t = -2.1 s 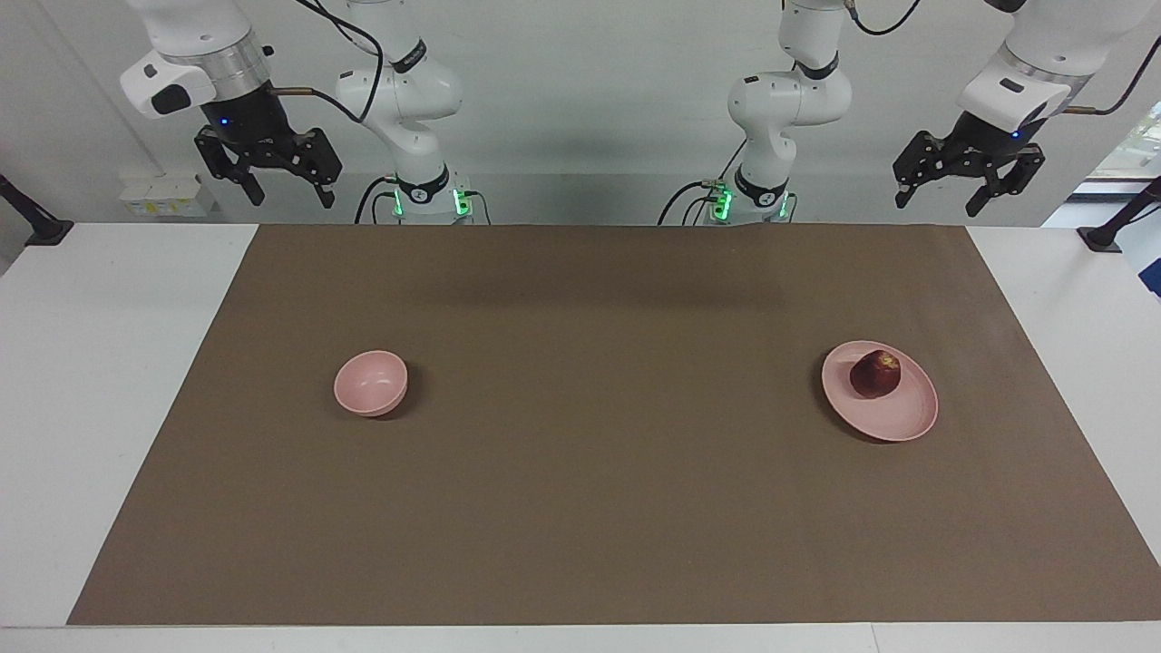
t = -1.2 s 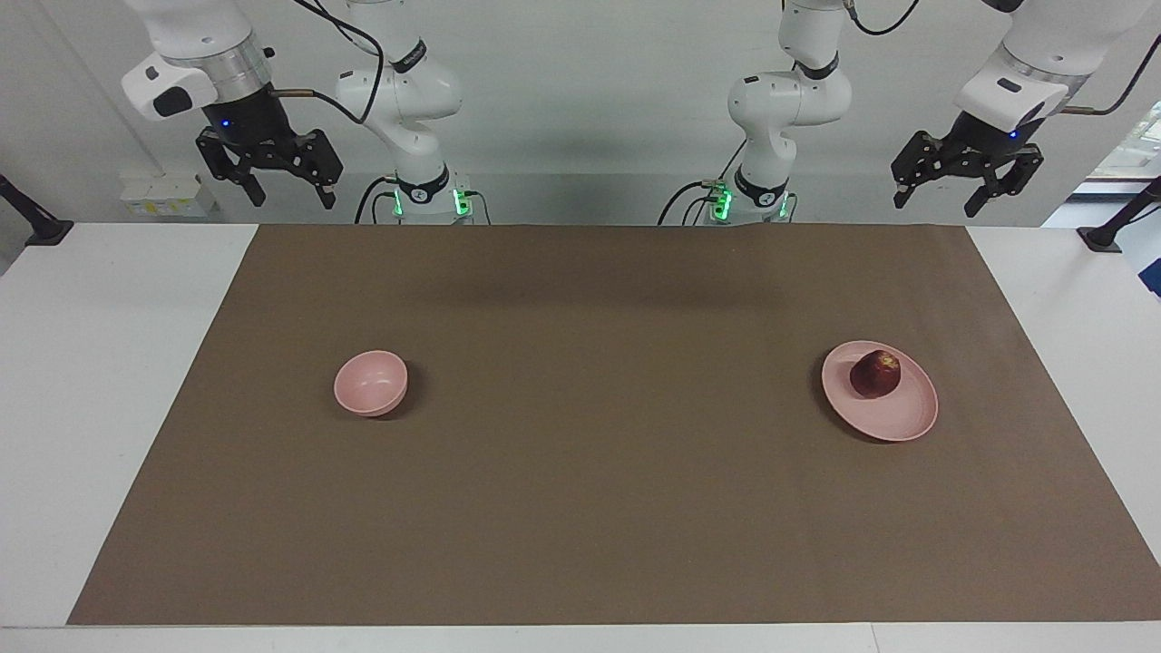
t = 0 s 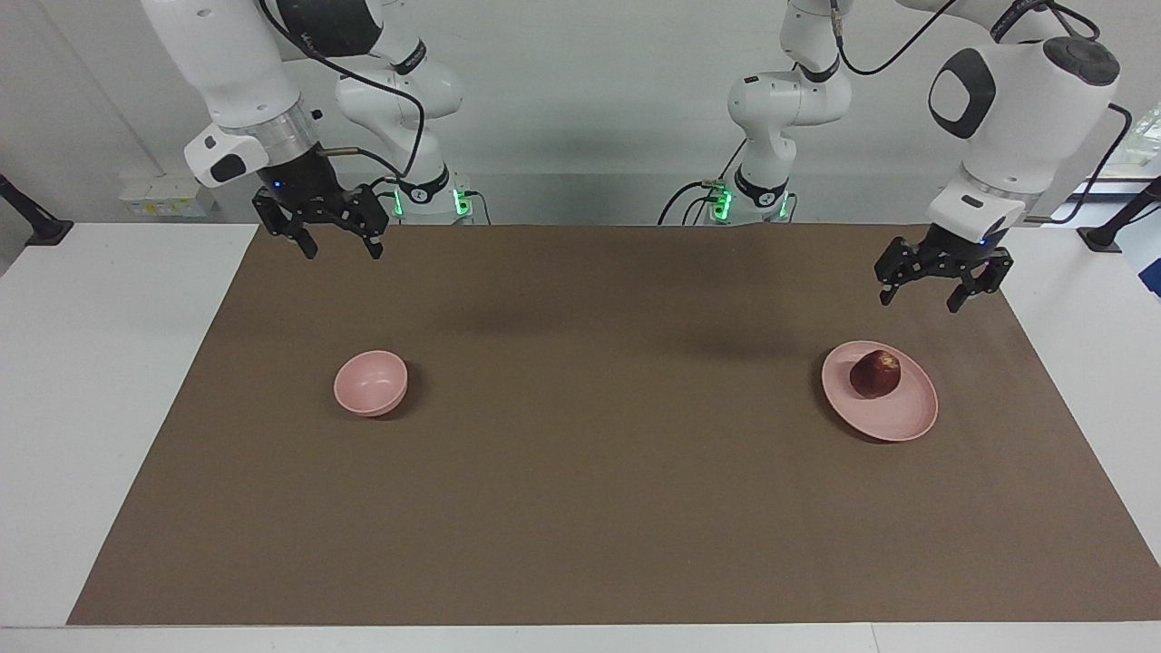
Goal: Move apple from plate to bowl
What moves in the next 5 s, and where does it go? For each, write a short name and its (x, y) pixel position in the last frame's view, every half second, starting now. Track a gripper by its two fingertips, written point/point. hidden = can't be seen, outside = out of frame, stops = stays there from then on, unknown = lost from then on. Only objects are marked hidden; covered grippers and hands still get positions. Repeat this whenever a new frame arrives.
dark red apple: (876, 374) (876, 374) (876, 374) (877, 374) (883, 371) (895, 365) (847, 361) (768, 354) (704, 336) (664, 319) (655, 313)
robot's left gripper: (888, 302)/(951, 307) (869, 369)/(925, 373) (861, 386)/(912, 388) (859, 387)/(908, 388) (866, 387)/(899, 388) (884, 374)/(921, 377) (800, 367)/(830, 375) (713, 348)/(737, 362) (670, 330)/(692, 346) (651, 316)/(672, 336) (643, 314)/(664, 334)
robot's right gripper: (316, 254)/(376, 254) (378, 268)/(433, 271) (430, 277)/(481, 281) (489, 283)/(537, 287) (508, 279)/(552, 284) (549, 274)/(582, 284) (587, 278)/(597, 310) (624, 306)/(627, 350) (636, 307)/(641, 350) stops

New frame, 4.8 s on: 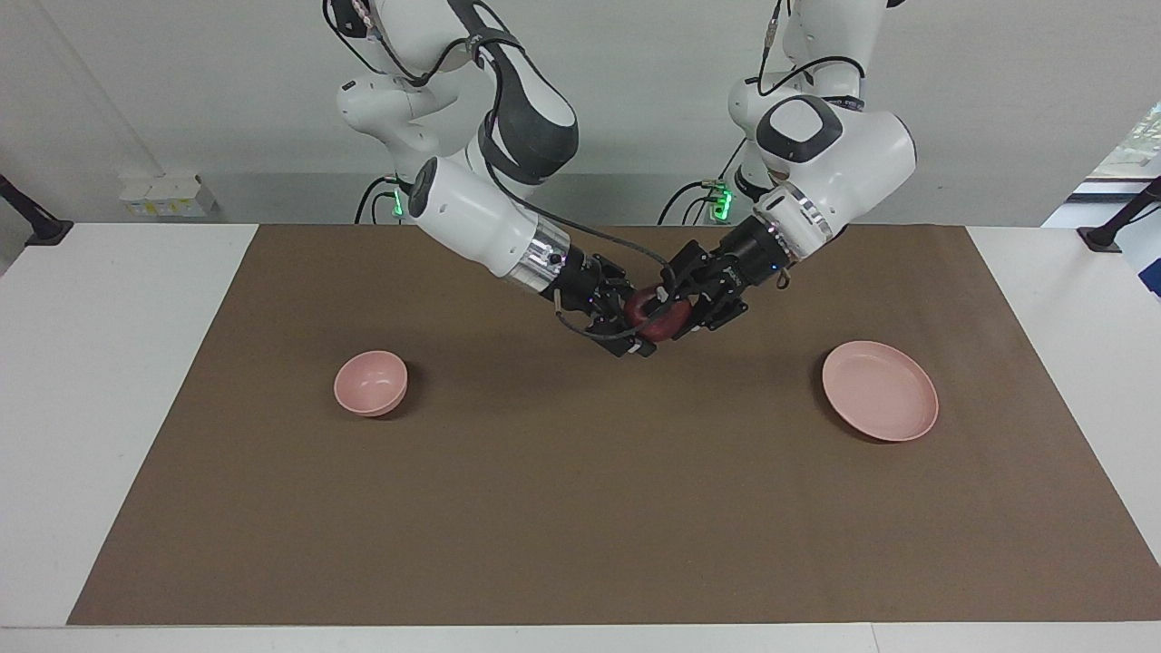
dark red apple: (657, 314) (653, 311) (650, 308) (650, 307) (651, 307) (651, 306) (648, 302) (635, 289) (635, 275) stops
robot's left gripper: (649, 316)/(670, 336) (638, 312)/(659, 332) (637, 311)/(658, 331) (638, 311)/(658, 331) (637, 313)/(657, 332) (635, 309)/(664, 334) (633, 306)/(667, 334) (619, 291)/(654, 320) (623, 275)/(657, 305) (625, 271)/(663, 299) (618, 259)/(652, 282)
robot's right gripper: (644, 306)/(650, 348) (640, 307)/(646, 350) (639, 306)/(645, 348) (645, 300)/(657, 337) (651, 299)/(663, 330) (651, 299)/(662, 327) (648, 296)/(659, 324) (631, 281)/(645, 309) (631, 267)/(648, 294) (632, 264)/(649, 290) (622, 271)/(640, 301)

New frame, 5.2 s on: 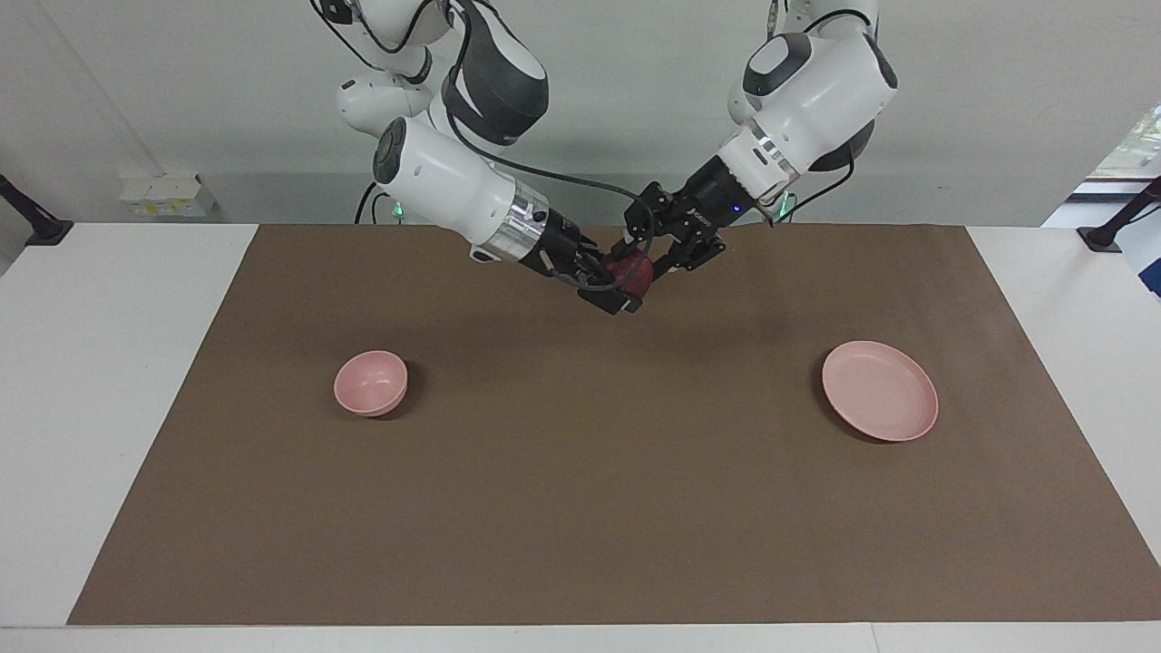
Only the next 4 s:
dark red apple: (628, 274) (624, 276) (554, 271) (451, 311) (374, 351) (368, 377) (367, 383) stops
robot's left gripper: (619, 253)/(647, 272) (616, 249)/(648, 270) (664, 245)/(715, 266) (765, 268)/(827, 277) (816, 271)/(881, 281) (860, 249)/(925, 256) (871, 218)/(939, 226) (877, 214)/(946, 221) (880, 211)/(948, 218)
robot's right gripper: (619, 279)/(634, 307) (617, 281)/(632, 308) (551, 278)/(566, 304) (404, 312)/(435, 324) (358, 355)/(397, 358) (356, 383)/(394, 386) (351, 383)/(390, 386) (344, 381)/(394, 384) (310, 334)/(367, 336)

